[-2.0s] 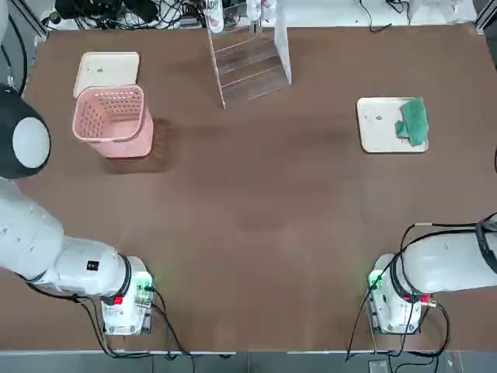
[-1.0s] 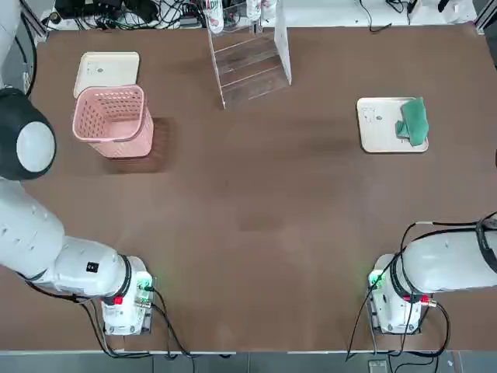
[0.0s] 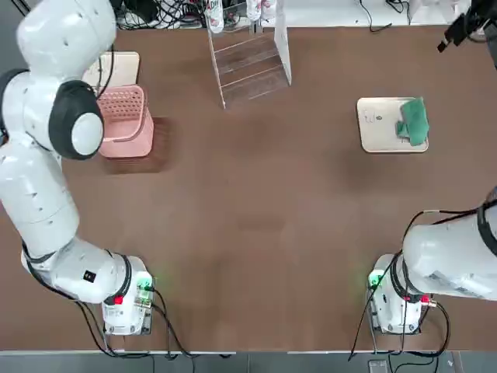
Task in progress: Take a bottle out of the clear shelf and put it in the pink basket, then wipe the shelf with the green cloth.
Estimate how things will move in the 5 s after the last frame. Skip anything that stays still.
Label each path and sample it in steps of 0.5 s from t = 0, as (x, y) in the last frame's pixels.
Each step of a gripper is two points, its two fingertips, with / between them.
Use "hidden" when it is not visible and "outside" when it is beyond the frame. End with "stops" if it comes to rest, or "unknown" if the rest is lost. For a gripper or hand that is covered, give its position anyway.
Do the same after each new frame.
green cloth: (413, 122) (413, 122) (413, 122) (413, 122) (413, 122) (413, 122) (413, 122) (410, 121) (400, 113) (387, 88) (355, 65)
right gripper: (440, 51)/(455, 44) (425, 81)/(436, 83) (423, 92)/(434, 96) (419, 97)/(429, 100) (414, 101)/(425, 104) (411, 104)/(421, 106) (410, 105)/(416, 108) (407, 106)/(410, 108) (394, 99)/(397, 101) (386, 75)/(388, 77) (355, 48)/(357, 51)

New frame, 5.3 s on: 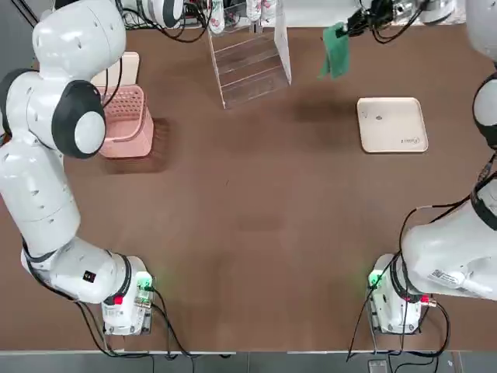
white bottle with pink cap: (214, 9) (214, 7) (206, 4) (178, 13) (152, 27) (131, 51) (116, 82) (110, 102) (111, 109) (113, 114) (114, 117)
green cloth: (335, 51) (300, 39) (292, 30) (291, 28) (286, 27) (279, 33) (275, 31) (269, 32) (267, 27) stops
left gripper: outside outside outside outside (136, 1)/(144, 1) (118, 21)/(127, 23) (102, 54)/(112, 57) (96, 78)/(105, 81) (97, 90)/(105, 93) (100, 96)/(108, 99) (102, 99)/(110, 102)
right gripper: (336, 33)/(339, 36) (299, 20)/(301, 24) (290, 11)/(292, 15) (288, 9)/(289, 13) (283, 9)/(285, 13) (275, 17)/(277, 21) (271, 16)/(273, 21) (266, 18)/(268, 22) (264, 13)/(266, 17) stops

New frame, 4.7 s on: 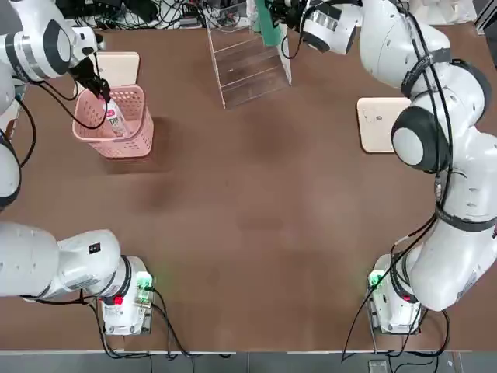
green cloth: (266, 19) (265, 26) (265, 21) (267, 17) (263, 21) (259, 26) (256, 27) (263, 18) (267, 17) (269, 16) (271, 15)
left gripper: (101, 98)/(109, 101) (103, 100)/(111, 103) (100, 96)/(112, 102) (90, 82)/(109, 91) (87, 20)/(108, 26) outside outside outside outside outside outside
right gripper: (265, 4)/(266, 8) (263, 14)/(265, 18) (264, 5)/(266, 9) (266, 1)/(268, 5) (262, 7)/(263, 10) (256, 14)/(257, 18) (253, 13)/(255, 17) (262, 3)/(263, 7) (265, 1)/(267, 5) (268, 1)/(269, 5) (270, 1)/(272, 5)

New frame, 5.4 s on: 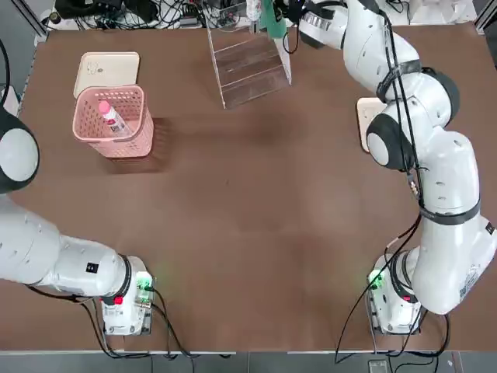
green cloth: (273, 14) (273, 13) (268, 19) (259, 26) (258, 26) (253, 26) (245, 29) (244, 28) (251, 22) stops
right gripper: (273, 1)/(274, 5) (273, 0)/(275, 4) (266, 3)/(267, 7) (256, 12)/(258, 16) (255, 11)/(257, 15) (250, 10)/(252, 14) (243, 14)/(245, 17) (241, 12)/(243, 16) (249, 5)/(251, 9) stops

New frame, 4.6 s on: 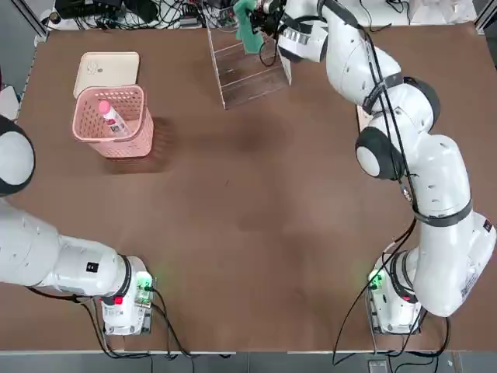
green cloth: (248, 26) (251, 25) (266, 18) (258, 22) (242, 30) (239, 41) (244, 47) (254, 47) (269, 42) (249, 47) (239, 45)
right gripper: (246, 11)/(248, 15) (250, 7)/(252, 11) (266, 1)/(268, 5) (257, 5)/(258, 9) (240, 15)/(242, 19) (237, 26)/(238, 30) (242, 34)/(244, 38) (253, 33)/(255, 37) (267, 29)/(269, 33) (246, 33)/(248, 37) (236, 31)/(237, 35)

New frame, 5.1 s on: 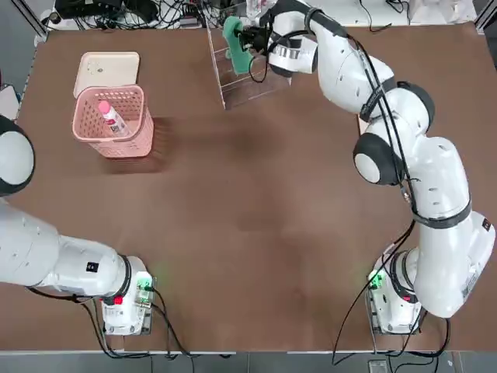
green cloth: (237, 45) (240, 43) (248, 65) (250, 82) (253, 76) (256, 68) (256, 73) (249, 74) (242, 76) (237, 78) (240, 80)
right gripper: (234, 31)/(235, 35) (238, 29)/(240, 33) (246, 53)/(247, 57) (246, 69)/(248, 73) (250, 62)/(252, 66) (255, 54)/(256, 58) (253, 60)/(254, 64) (246, 62)/(247, 66) (239, 64)/(241, 68) (234, 66)/(236, 70) (237, 68)/(238, 72)

